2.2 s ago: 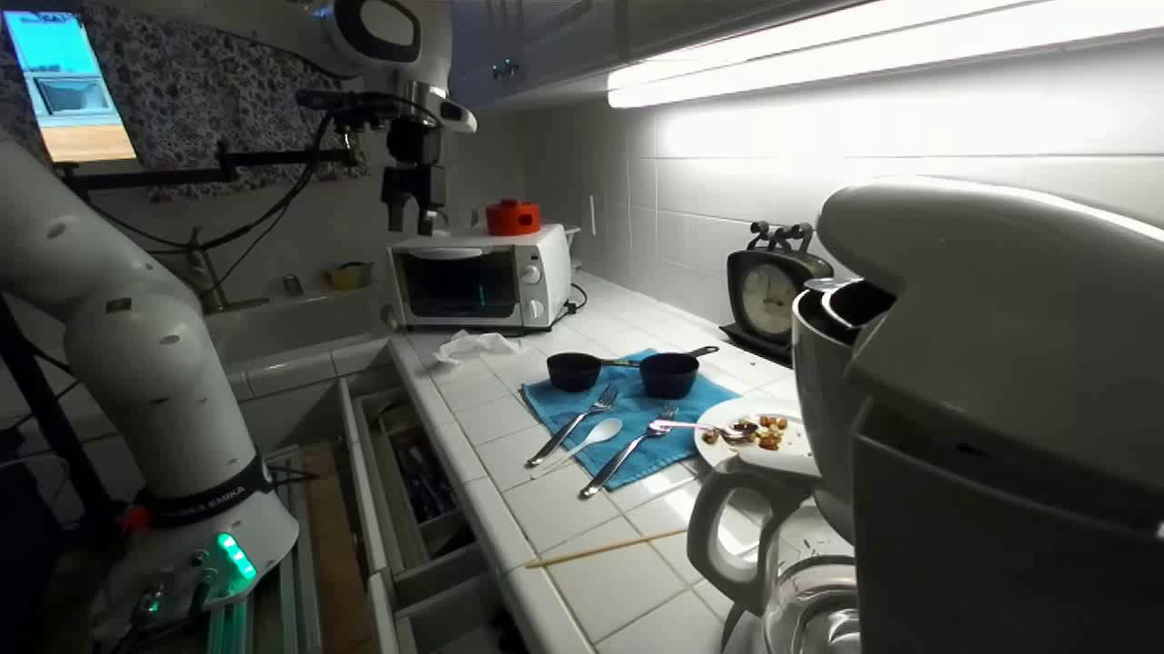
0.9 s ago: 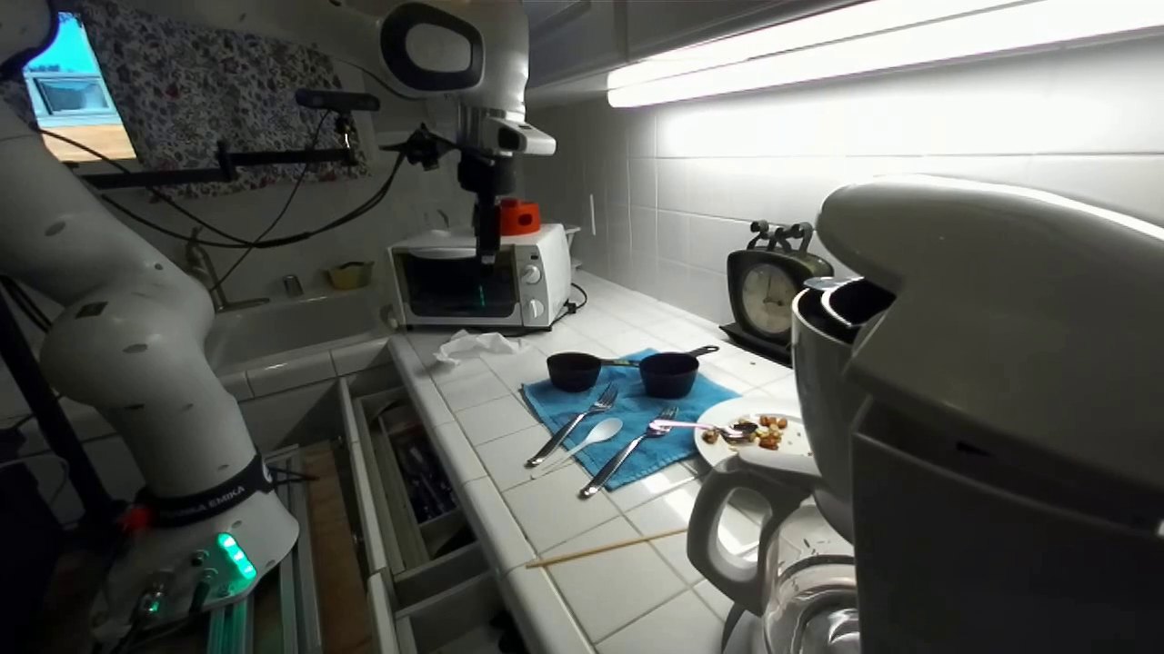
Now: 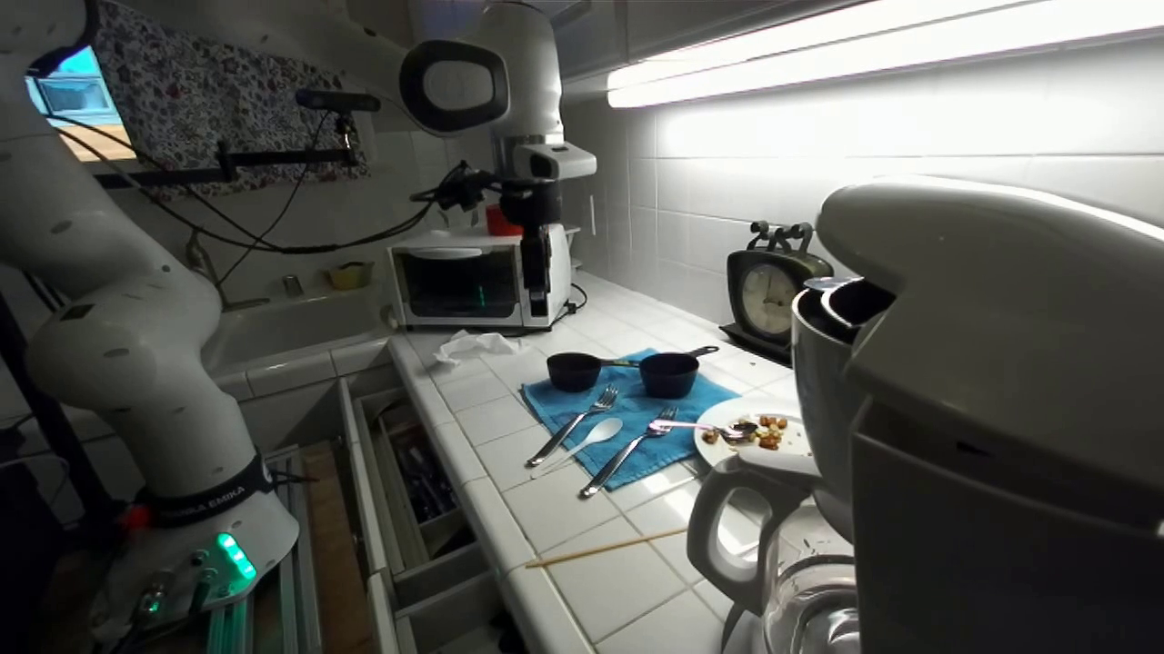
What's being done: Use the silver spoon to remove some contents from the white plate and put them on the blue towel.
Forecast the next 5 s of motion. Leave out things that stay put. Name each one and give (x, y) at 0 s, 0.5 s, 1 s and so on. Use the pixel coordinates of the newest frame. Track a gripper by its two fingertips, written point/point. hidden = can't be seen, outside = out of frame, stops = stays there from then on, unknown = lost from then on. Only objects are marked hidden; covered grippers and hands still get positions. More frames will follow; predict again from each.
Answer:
gripper: (539, 314)/(543, 294) (561, 344)/(563, 318) (574, 341)/(572, 316) (614, 375)/(606, 345) (646, 402)/(636, 368) (672, 418)/(657, 382) (687, 435)/(674, 397) (693, 436)/(684, 410) (691, 422)/(689, 417) stops

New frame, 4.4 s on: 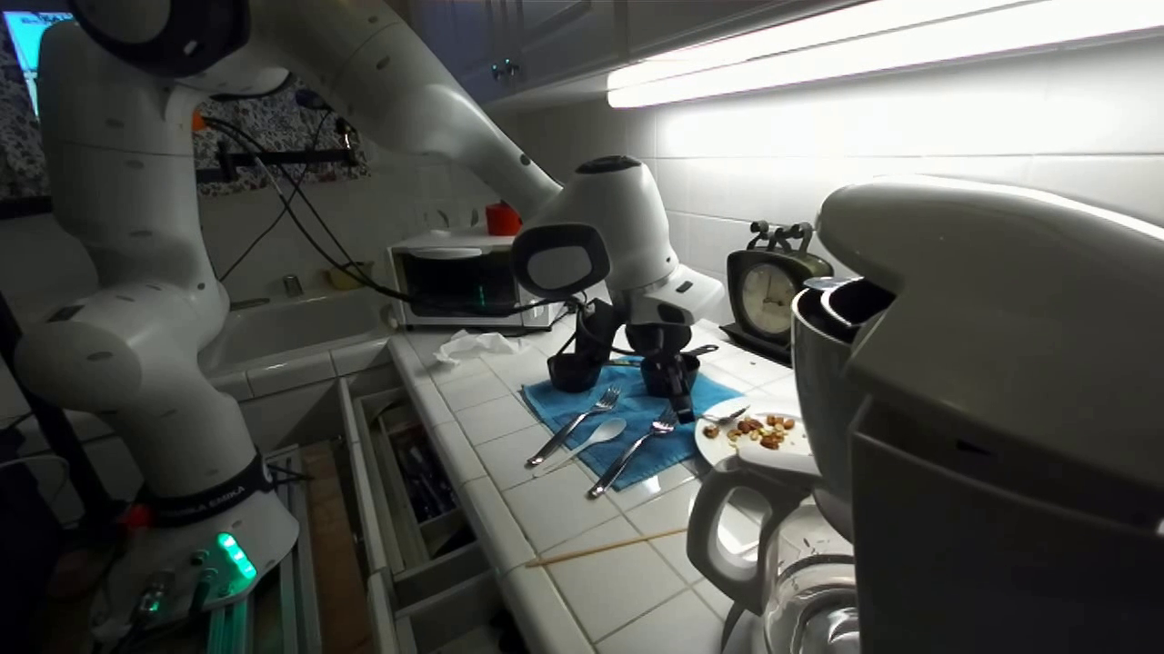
silver spoon: (706, 421) (706, 420) (706, 418) (707, 418) (706, 416) (706, 410) (706, 399) (692, 388) (668, 384) (644, 383) (644, 400)
gripper: (687, 422)/(685, 416) (687, 418)/(687, 416) (688, 417)/(687, 414) (696, 418)/(688, 395) (689, 423)/(682, 399) (687, 417)/(686, 413) (689, 411)/(688, 406) (677, 399)/(676, 395) (644, 384)/(643, 380) (618, 387)/(619, 382) (619, 408)/(620, 403)

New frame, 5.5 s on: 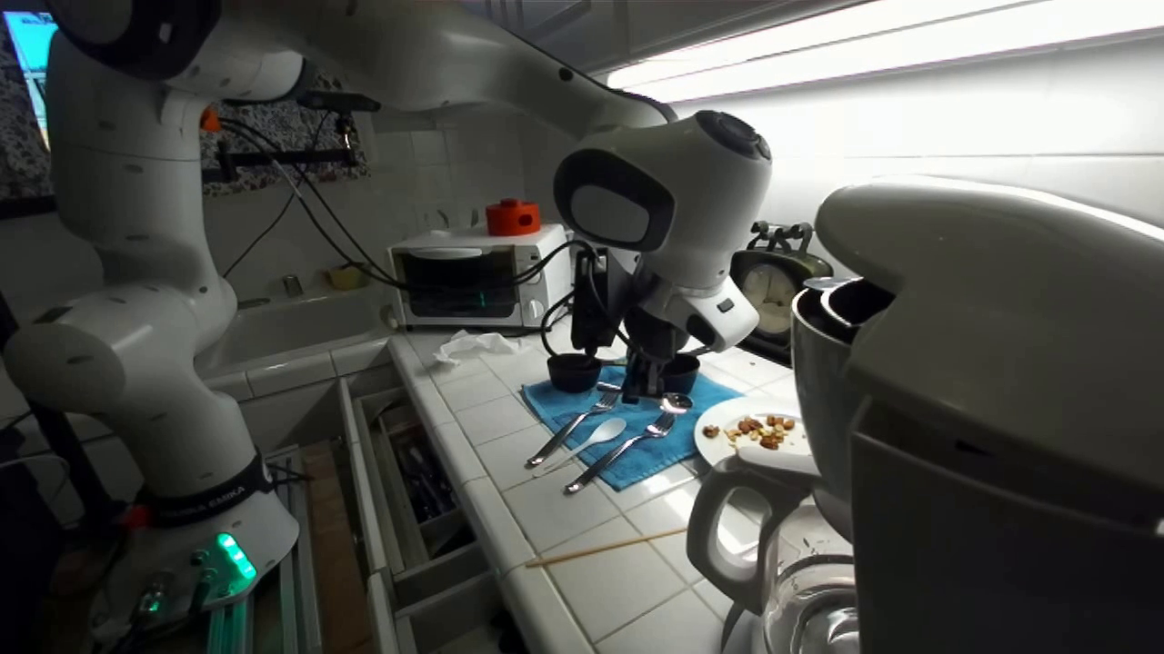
silver spoon: (649, 400) (651, 402) (655, 410) (662, 414) (677, 416) (679, 410) (685, 416) (695, 418) (703, 416) (695, 406) (693, 423)
gripper: (627, 405)/(627, 399) (628, 404)/(628, 399) (633, 411)/(633, 406) (640, 423)/(640, 418) (654, 424)/(654, 418) (654, 408)/(653, 402) (663, 421)/(662, 415) (674, 424)/(673, 418) (685, 425)/(684, 419) (673, 413)/(673, 407) (667, 428)/(667, 422)

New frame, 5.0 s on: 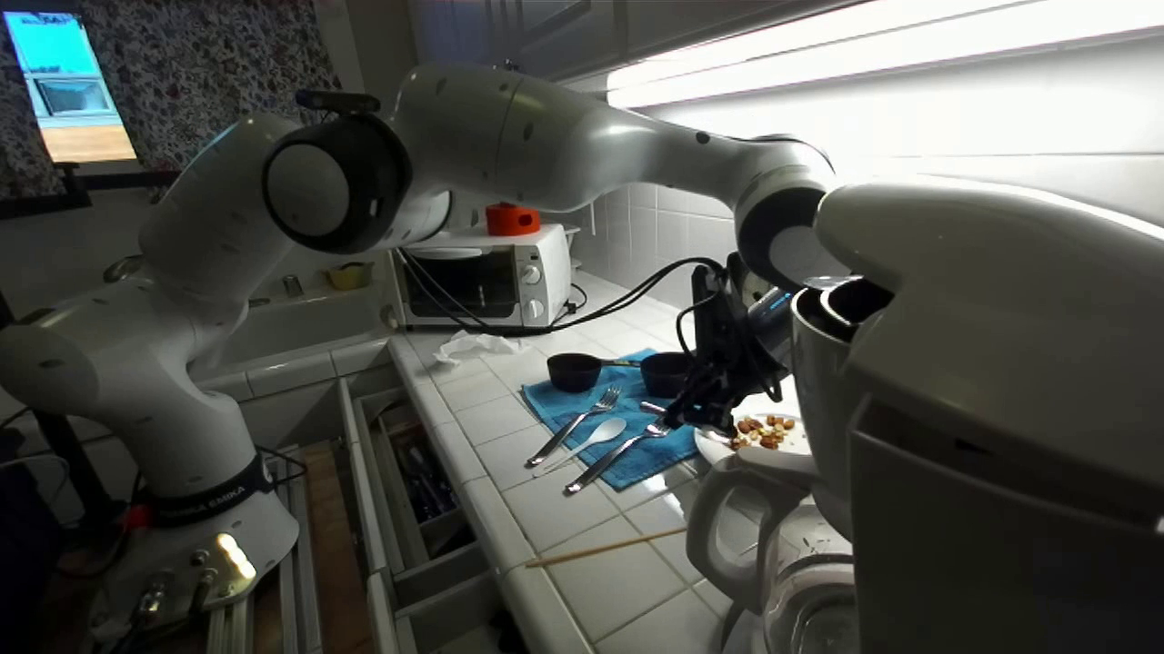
gripper: (667, 428)/(667, 422) (676, 433)/(677, 427) (683, 431)/(683, 427) (698, 416)/(698, 413) (704, 394)/(703, 391) (680, 397)/(679, 372) (649, 399)/(651, 353) (660, 423)/(658, 375) (667, 454)/(663, 412) (673, 445)/(671, 429) (674, 434)/(674, 432)

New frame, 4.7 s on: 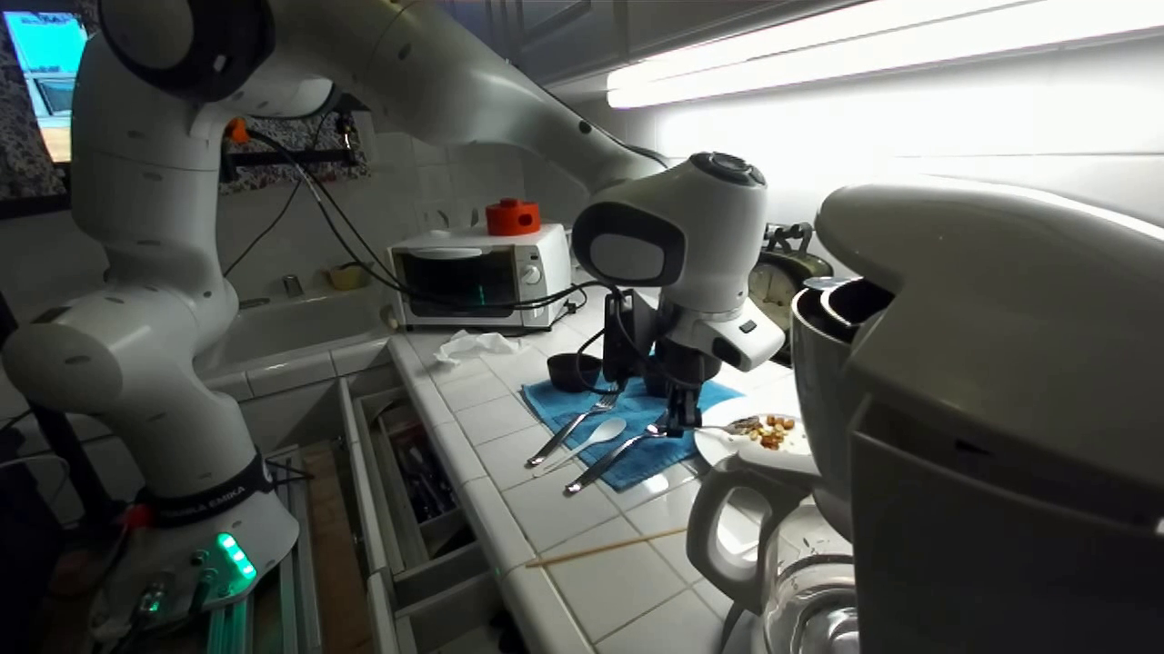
gripper: (673, 438)/(672, 435) (678, 430)/(677, 426) (678, 434)/(677, 427) (678, 444)/(674, 409) (675, 454)/(671, 411) (675, 454)/(673, 422) (675, 450)/(674, 424) (678, 444)/(677, 429) stops

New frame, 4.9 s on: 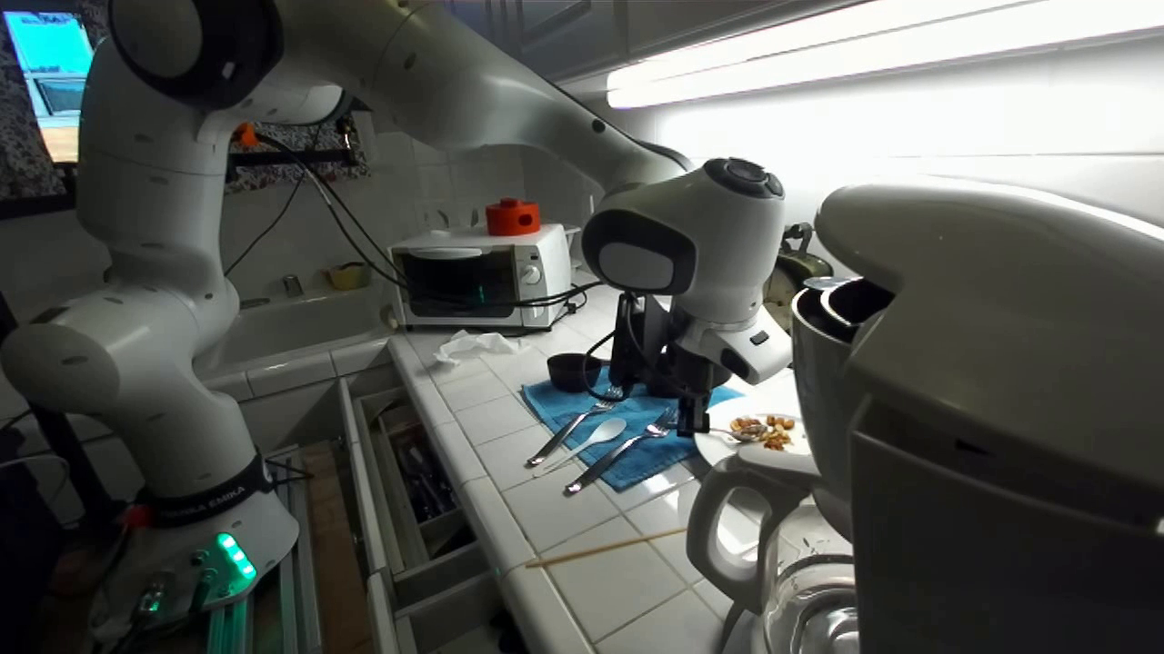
silver spoon: (715, 431) (715, 431) (723, 431) (734, 435) (746, 439) (762, 435) (758, 426) (754, 418) (744, 413) (732, 403) (720, 394)
mixed nuts: (768, 431) (768, 431) (769, 431) (772, 431) (775, 431) (778, 430) (765, 426) (753, 421) (748, 421) stops
gripper: (683, 438)/(683, 435) (684, 437)/(684, 434) (693, 438)/(693, 434) (700, 442)/(699, 440) (715, 453)/(714, 451) (729, 449)/(728, 446) (733, 433)/(732, 430) (719, 427)/(717, 425) (713, 425)/(711, 423) (695, 418)/(693, 416) (690, 408)/(688, 406)

